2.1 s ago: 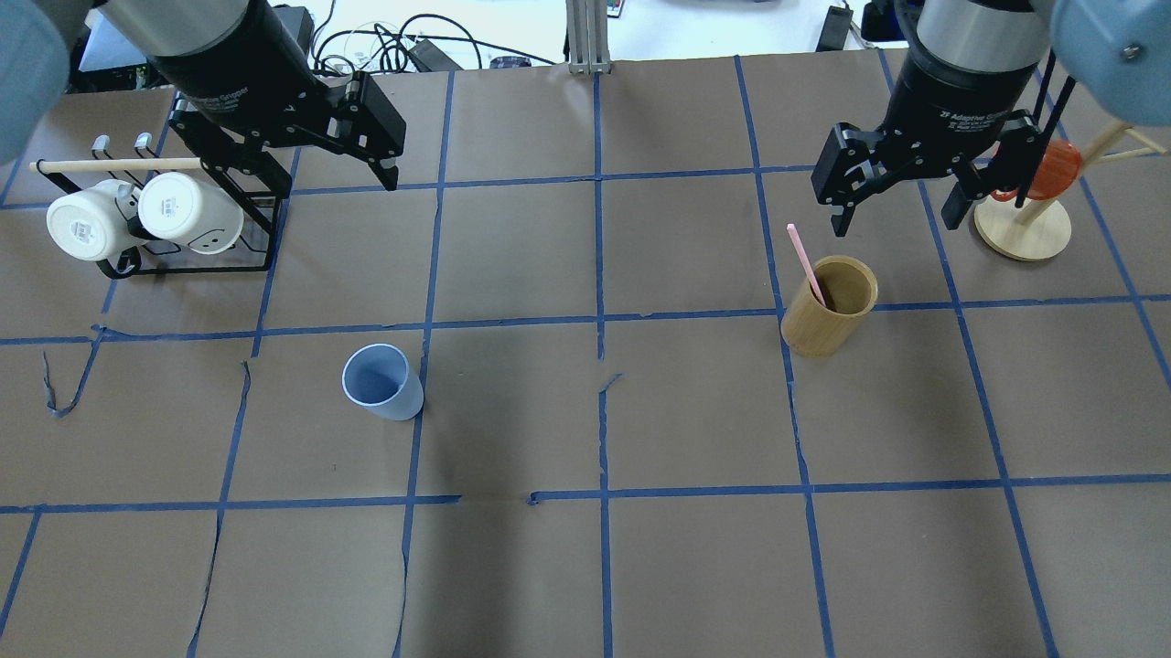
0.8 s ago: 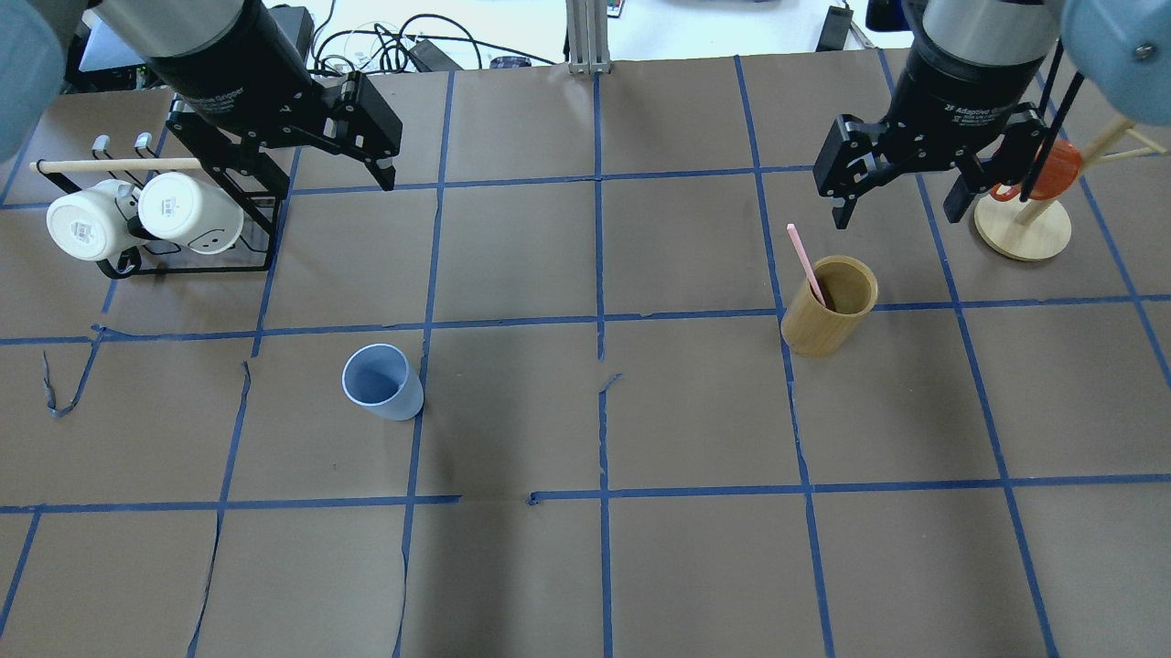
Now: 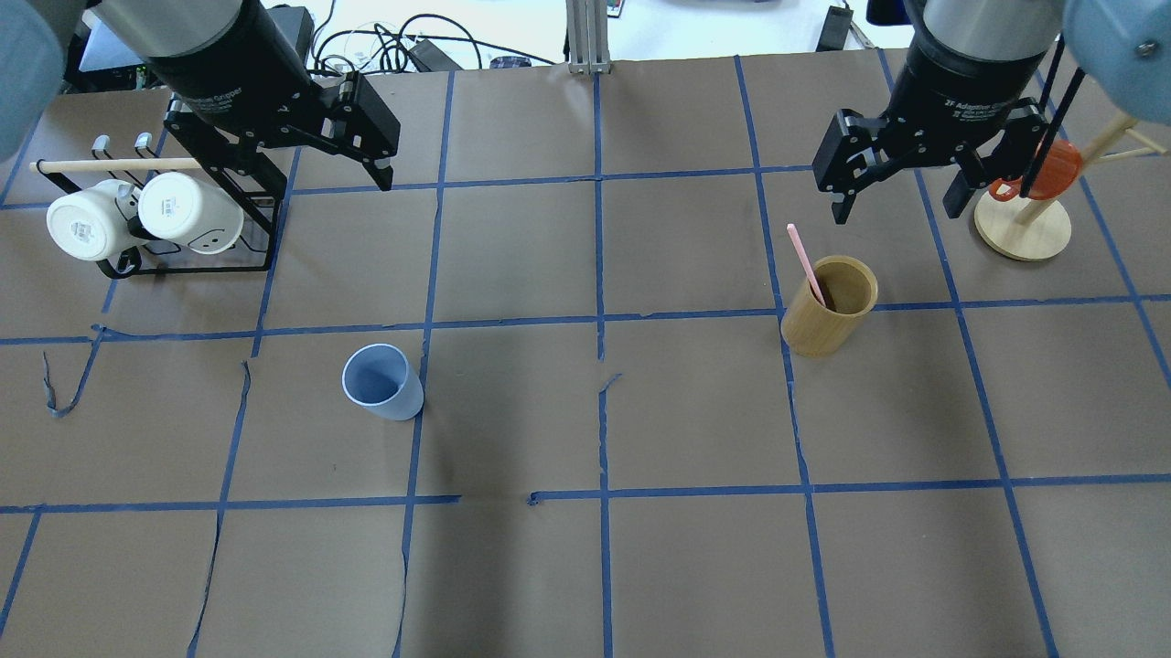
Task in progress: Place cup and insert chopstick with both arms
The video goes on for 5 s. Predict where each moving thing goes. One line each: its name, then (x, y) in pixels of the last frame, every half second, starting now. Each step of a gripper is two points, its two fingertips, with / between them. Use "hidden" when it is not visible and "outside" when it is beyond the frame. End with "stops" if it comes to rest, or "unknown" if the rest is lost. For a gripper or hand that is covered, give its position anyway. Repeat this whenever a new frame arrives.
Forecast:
robot's left gripper: (287, 192)/(385, 182) (286, 192)/(384, 183) (287, 195)/(385, 186) (287, 197)/(385, 188) (288, 204)/(385, 196) (292, 228)/(388, 221) (304, 266)/(396, 261) (310, 301)/(394, 298) (347, 342)/(419, 344) (366, 379)/(434, 384) (374, 384)/(434, 389)
robot's right gripper: (841, 217)/(944, 212) (842, 216)/(945, 211) (842, 215)/(945, 210) (840, 217)/(943, 212) (838, 222)/(940, 217) (829, 211)/(927, 206) (798, 198)/(886, 189) (776, 231)/(855, 218) (778, 252)/(841, 240) (784, 253)/(827, 243) (795, 246)/(814, 241)

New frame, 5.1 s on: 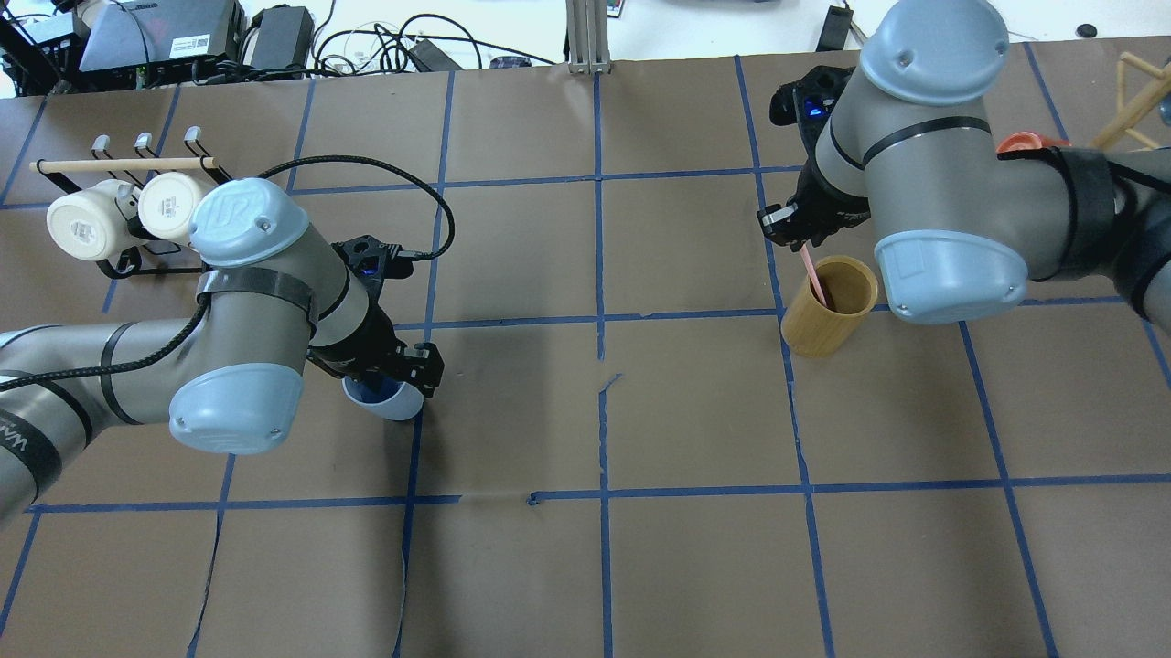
light blue cup: (382, 382) (382, 382) (394, 349) (504, 301) (568, 299) (588, 307) (598, 307) (609, 304) stops
pink chopstick: (814, 280) (814, 280) (814, 280) (814, 280) (807, 289) (805, 285) (813, 270) (823, 255) (819, 206) (797, 152) (707, 133)
bamboo holder cup: (829, 305) (829, 305) (829, 305) (829, 305) (808, 335) (810, 349) (818, 344) stops
robot's left gripper: (377, 385)/(432, 389) (404, 388)/(408, 388) (416, 346)/(420, 346) (532, 284)/(536, 283) (605, 280)/(608, 278) (608, 292)/(612, 290) (593, 304)/(627, 287) (579, 300)/(642, 269) (537, 228)/(606, 199) (420, 181)/(502, 168) (307, 187)/(393, 191)
robot's right gripper: (795, 243)/(814, 238) (793, 238)/(813, 233) (786, 235)/(806, 230) (782, 234)/(800, 230) (785, 229)/(798, 225) (789, 218)/(796, 216) (796, 203)/(803, 201) (799, 181)/(806, 178) (807, 131)/(815, 128) (780, 61)/(788, 57) (682, 23)/(691, 20)

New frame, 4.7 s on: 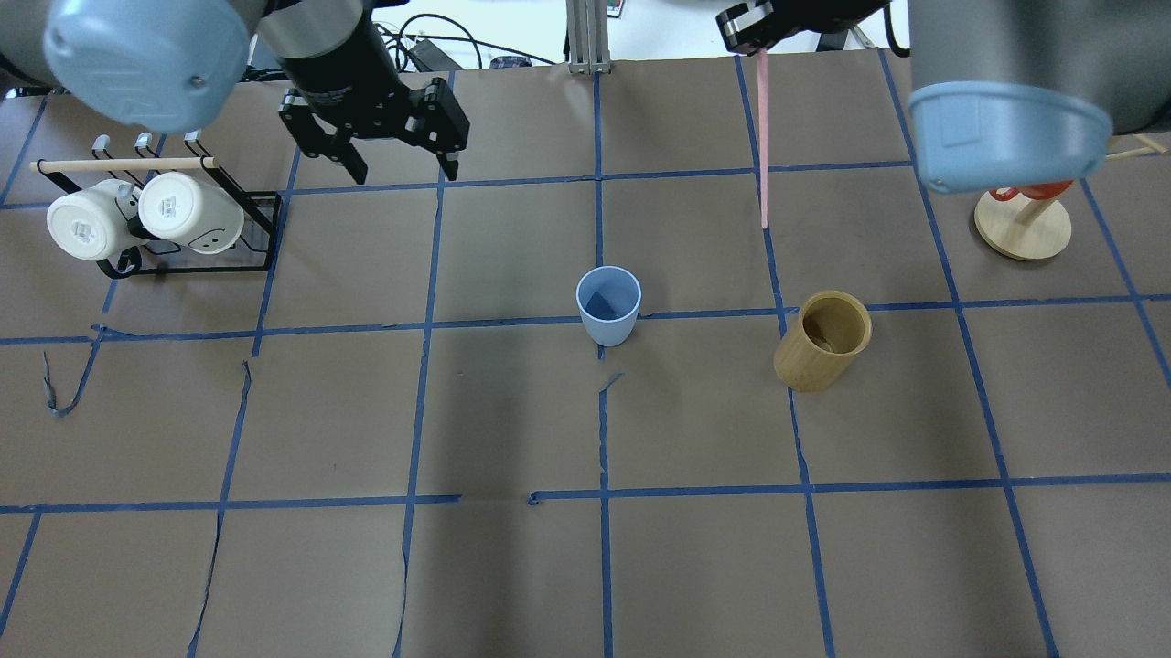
pink chopstick: (763, 137) (673, 130) (623, 154) (602, 185) (597, 207) (597, 227) (598, 242) (604, 252) stops
robot's left gripper: (367, 178)/(450, 174) (293, 189)/(381, 193) (274, 191)/(371, 182) (265, 211)/(364, 202) (267, 219)/(365, 212) stops
robot's right gripper: (747, 42)/(756, 39) (645, 32)/(653, 28) (611, 78)/(618, 75) (588, 108)/(595, 105) (581, 129)/(589, 127) (584, 151)/(592, 148) (576, 161)/(599, 153) (580, 165)/(654, 141) (669, 188)/(761, 168) (769, 231)/(873, 220) (850, 241)/(964, 236)

